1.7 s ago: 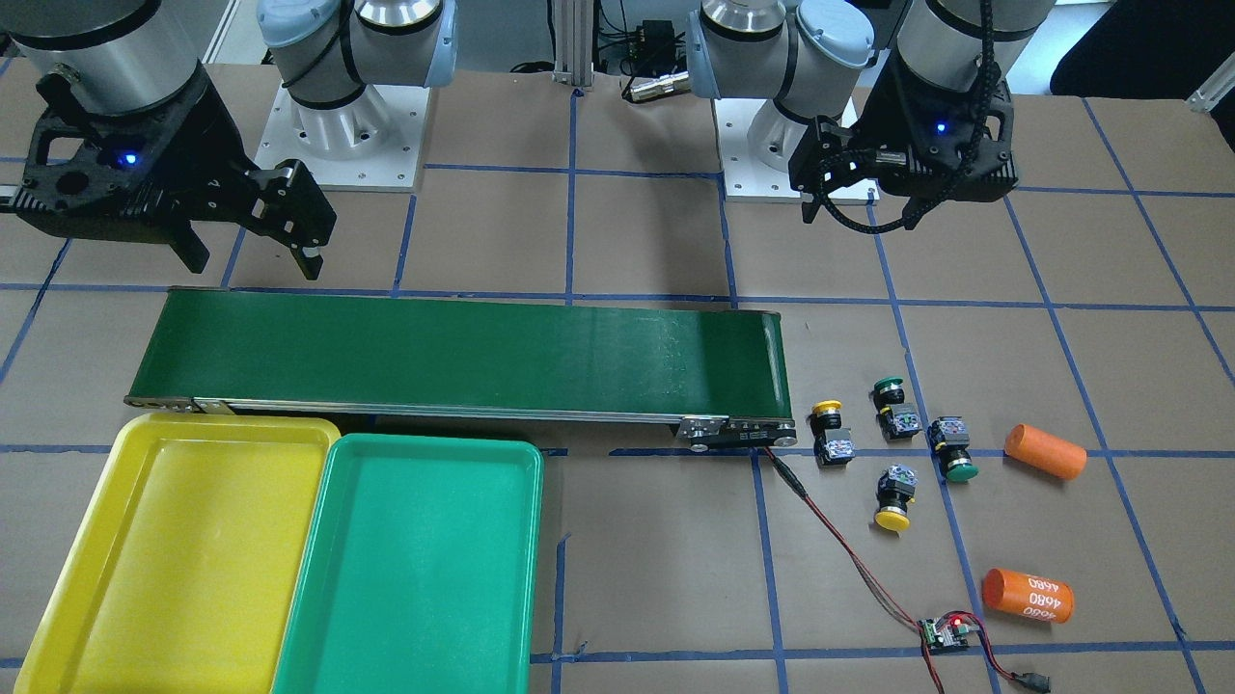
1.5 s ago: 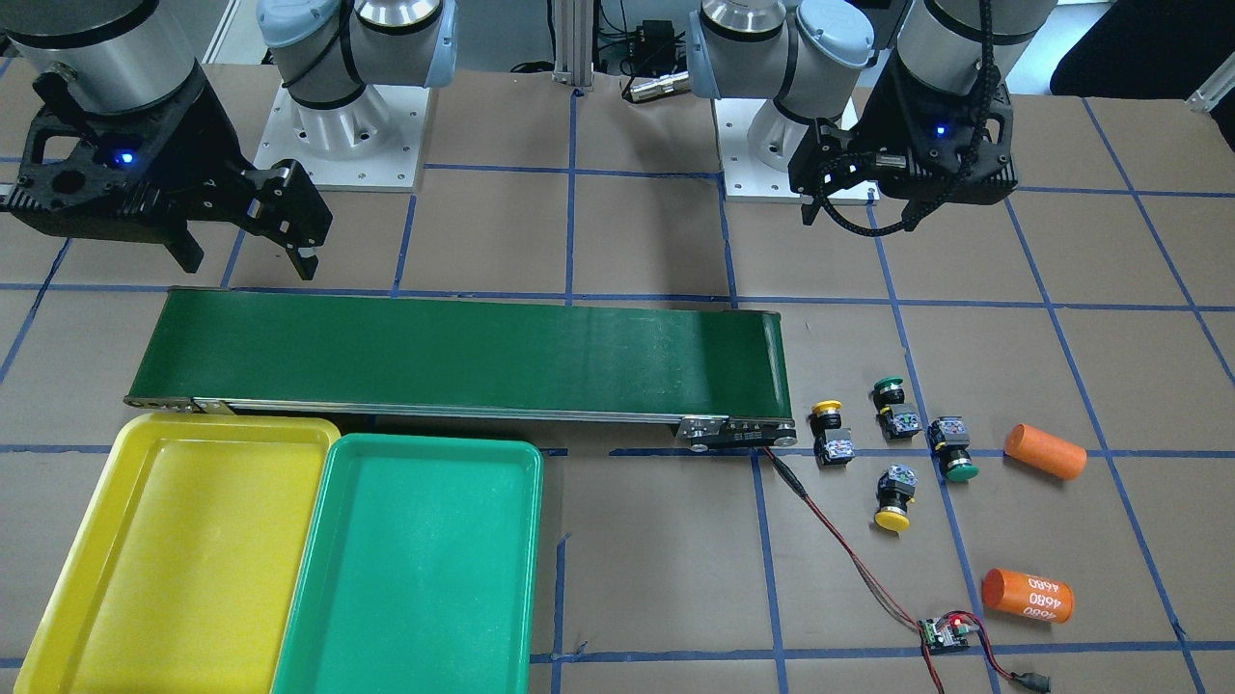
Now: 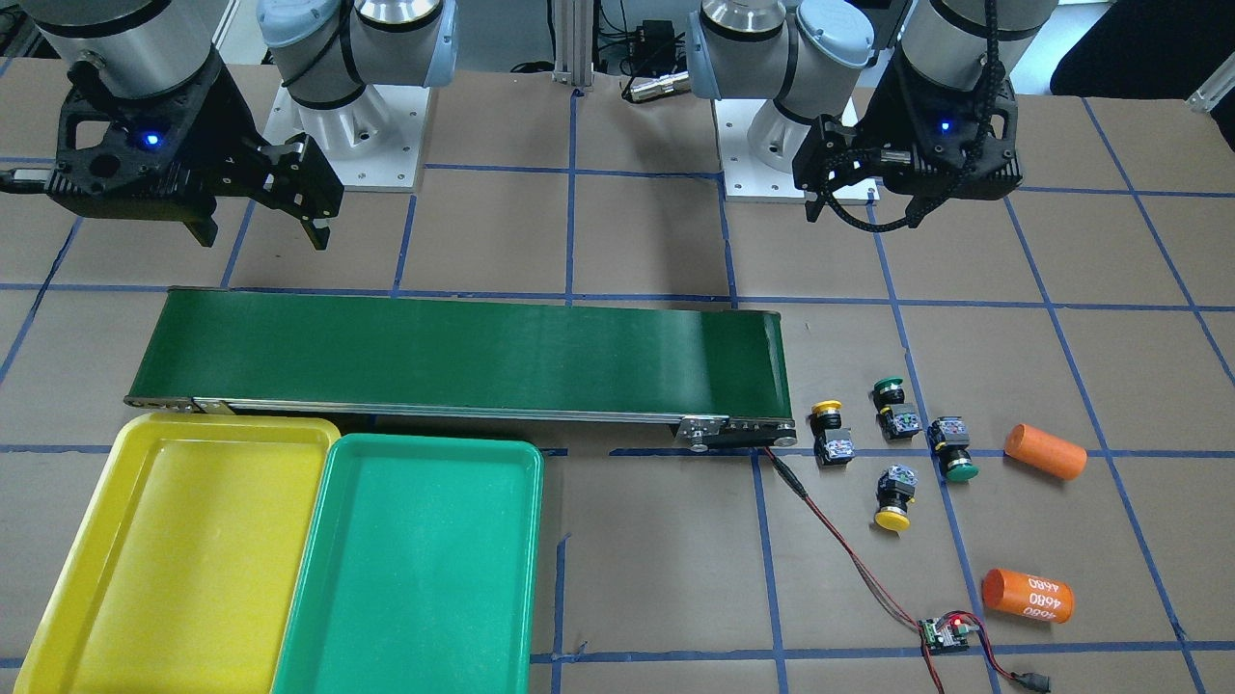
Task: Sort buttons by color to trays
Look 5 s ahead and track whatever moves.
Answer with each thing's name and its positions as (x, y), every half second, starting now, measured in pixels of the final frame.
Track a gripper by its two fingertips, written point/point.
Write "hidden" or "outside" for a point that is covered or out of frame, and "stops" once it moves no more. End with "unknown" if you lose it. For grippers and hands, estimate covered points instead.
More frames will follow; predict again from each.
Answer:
robot's left gripper: (912, 218)/(819, 213) (911, 218)/(819, 214) (908, 220)/(817, 215) (912, 221)/(820, 216) (925, 227)/(834, 224) (1024, 280)/(938, 276) (1084, 348)/(1006, 336) (1090, 403)/(1015, 380) (1103, 438)/(1032, 411) (1095, 451)/(1026, 424) (1087, 456)/(1020, 430)

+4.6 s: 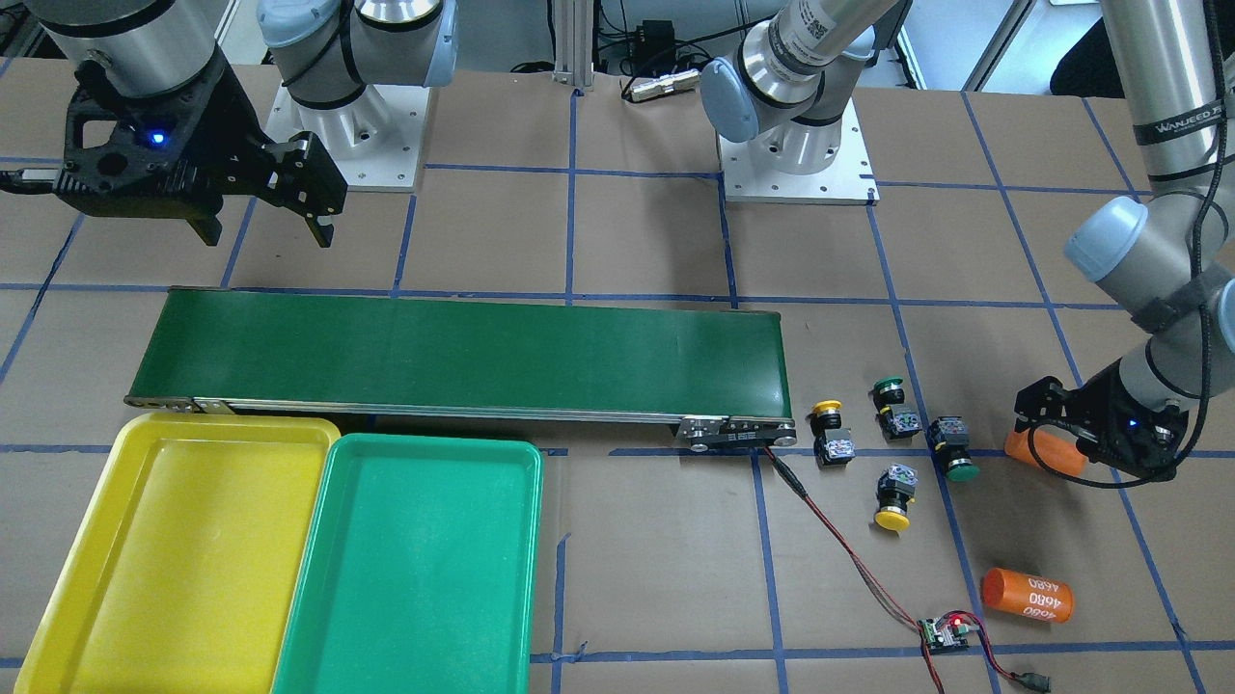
plain orange cylinder: (1046, 451) (1046, 451) (1046, 451) (1045, 452) (1045, 454) (1044, 455) (1057, 453) (1025, 439) (914, 405) (840, 380) (782, 360)
robot's left gripper: (1094, 452)/(1025, 425) (1086, 457)/(1019, 430) (1098, 462)/(1029, 435) (1099, 464)/(1030, 437) (1090, 463)/(1023, 436) (1086, 465)/(1019, 438) (1083, 465)/(1022, 440) (1097, 451)/(1029, 432) (965, 412)/(895, 405) (837, 373)/(771, 369) (804, 360)/(740, 354)

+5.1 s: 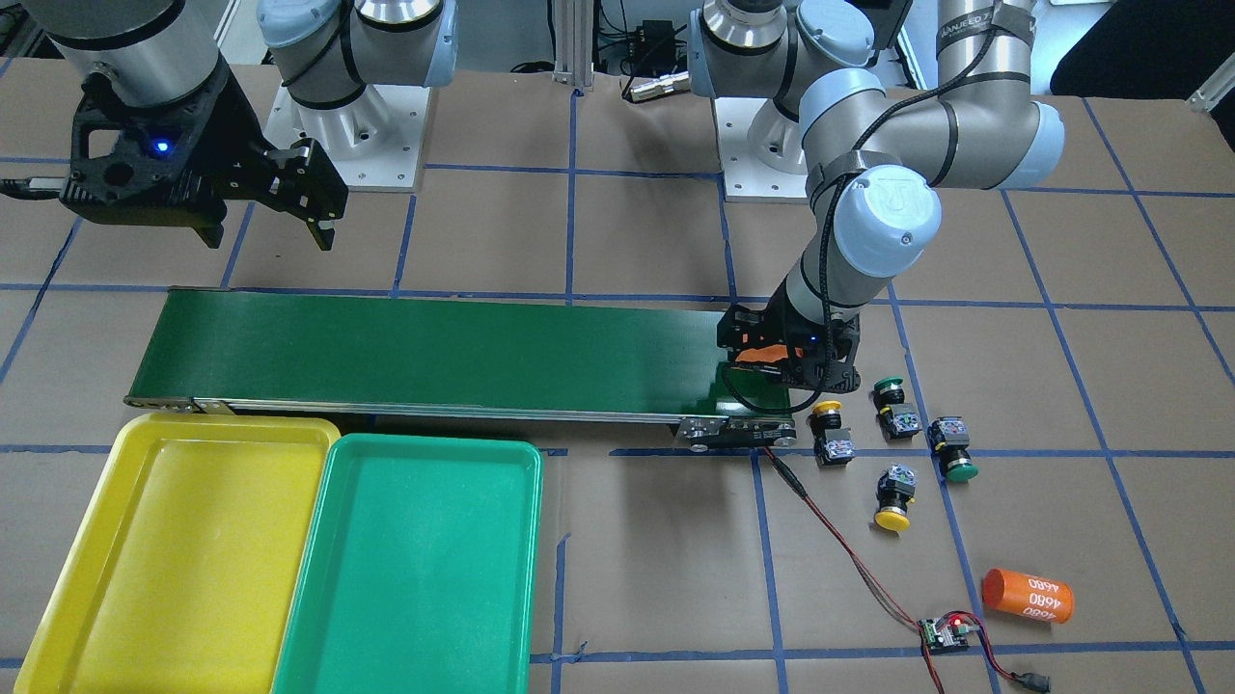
plain orange cylinder: (768, 355) (759, 356) (749, 358) (737, 358) (722, 358) (706, 357) (691, 357) (677, 357) (661, 356) (646, 355) (630, 355)
robot's left gripper: (801, 360)/(739, 353) (798, 362)/(736, 355) (793, 360)/(729, 353) (790, 357)/(721, 348) (865, 372)/(787, 366) (1019, 425)/(939, 418) (1079, 512)/(997, 496) (1104, 578)/(1022, 559) (1092, 592)/(1014, 573) (1081, 597)/(1005, 578) (1089, 603)/(1012, 584)

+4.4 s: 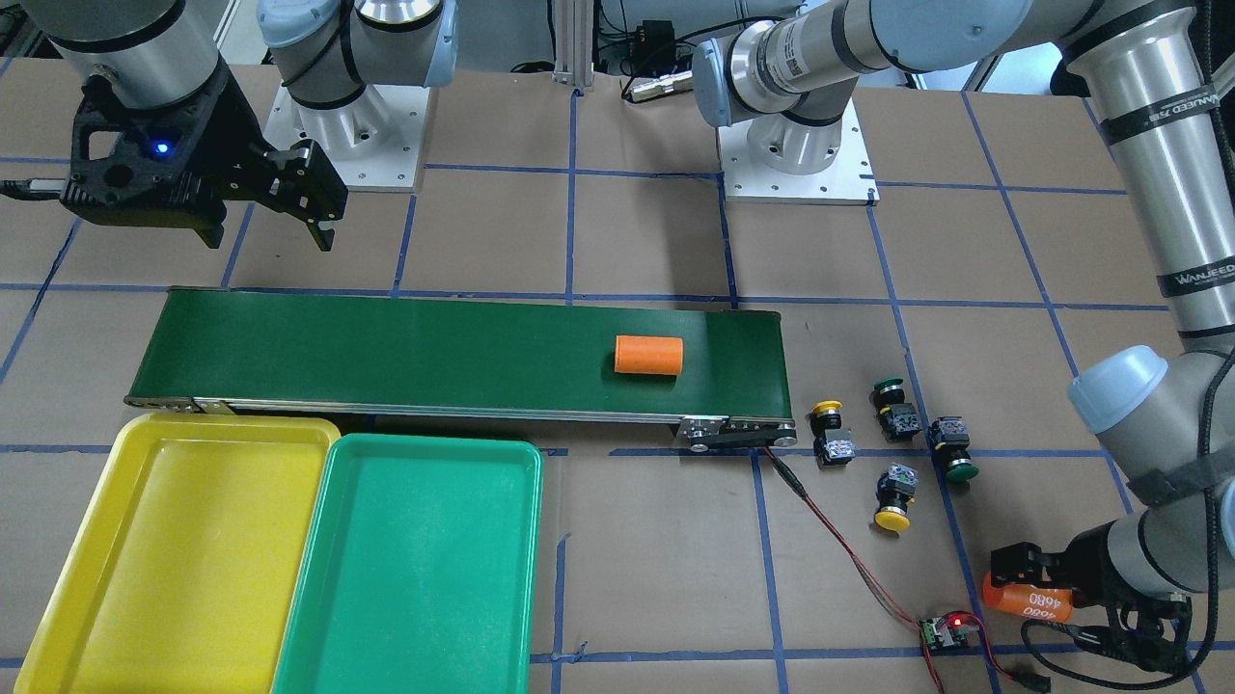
plain orange cylinder: (648, 355) (632, 355) (616, 355) (600, 353) (583, 352) (567, 351) (550, 351) (533, 351) (517, 350) (500, 350) (484, 349)
orange cylinder with white 4680 print: (1027, 596) (1027, 596) (1026, 593) (1011, 550) (996, 507) (980, 464) (885, 419) (797, 378) (780, 376) (762, 374) (744, 372)
robot's left gripper: (1081, 596)/(1005, 577) (1088, 602)/(1011, 583) (1086, 605)/(1010, 586) (1076, 605)/(1004, 587) (1075, 572)/(1005, 554) (1022, 465)/(954, 455) (900, 396)/(834, 390) (833, 378)/(770, 372) (806, 370)/(743, 361) (798, 369)/(736, 359) (790, 362)/(721, 349)

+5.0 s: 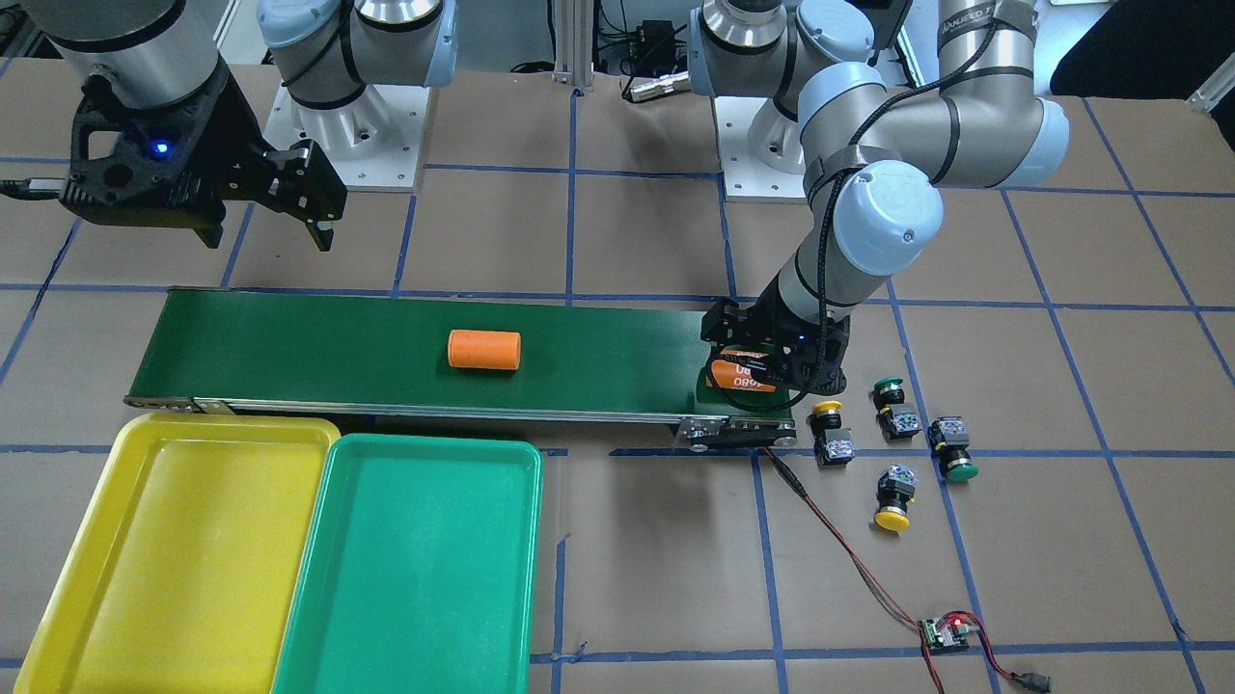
plain orange cylinder: (484, 349) (467, 348) (450, 347) (433, 347) (417, 346) (401, 345) (384, 345) (368, 345) (351, 344) (335, 343) (318, 342)
orange cylinder with white 4680 print: (745, 372) (727, 370) (709, 368) (692, 368) (676, 367) (660, 366) (644, 366) (628, 366) (612, 365) (596, 364) (578, 363)
green push button: (953, 447) (953, 447) (953, 447) (953, 447) (953, 447) (953, 447) (960, 442) (909, 415) (826, 376) (754, 345) (752, 357)
robot's left gripper: (790, 362)/(721, 349) (830, 363)/(756, 352) (970, 389)/(895, 386) (1036, 432)/(966, 428) (1009, 459)/(946, 457) (990, 457)/(934, 456) (973, 449)/(947, 448) (963, 431)/(934, 429) (837, 376)/(807, 374) (783, 356)/(754, 352) (783, 377)/(754, 374)

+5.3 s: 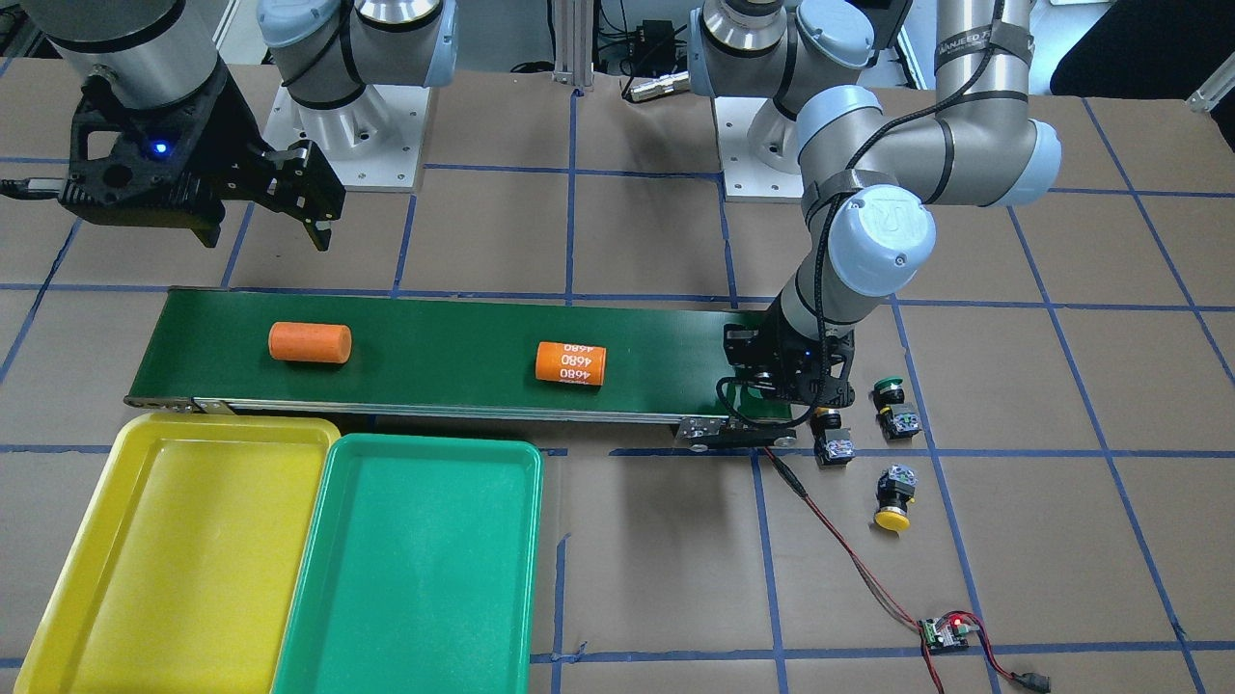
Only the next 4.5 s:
plain orange cylinder: (309, 341) (293, 341) (277, 341) (261, 340) (245, 339) (227, 337) (212, 337) (195, 337) (179, 336) (162, 335)
orange cylinder with white 4680 print: (569, 362) (553, 362) (537, 362) (522, 361) (507, 360) (490, 360) (474, 359) (458, 358) (442, 357) (427, 357)
green push button: (751, 362) (738, 363) (725, 364) (710, 363) (695, 362) (679, 362) (663, 362) (648, 362) (633, 361) (617, 361)
yellow push button: (893, 497) (893, 497) (893, 497) (893, 497) (893, 497) (893, 497) (897, 499) (860, 457) (819, 411) (779, 364)
robot's left gripper: (777, 373)/(748, 370) (806, 369)/(736, 361) (904, 401)/(828, 395) (967, 457)/(894, 442) (969, 487)/(899, 470) (953, 488)/(887, 471) (934, 487)/(888, 475) (932, 479)/(903, 472) (902, 409)/(872, 408) (797, 342)/(768, 343)
robot's right gripper: (323, 243)/(221, 241) (323, 242)/(221, 240) (323, 227)/(220, 226) (325, 224)/(222, 223) (321, 210)/(218, 209) stops

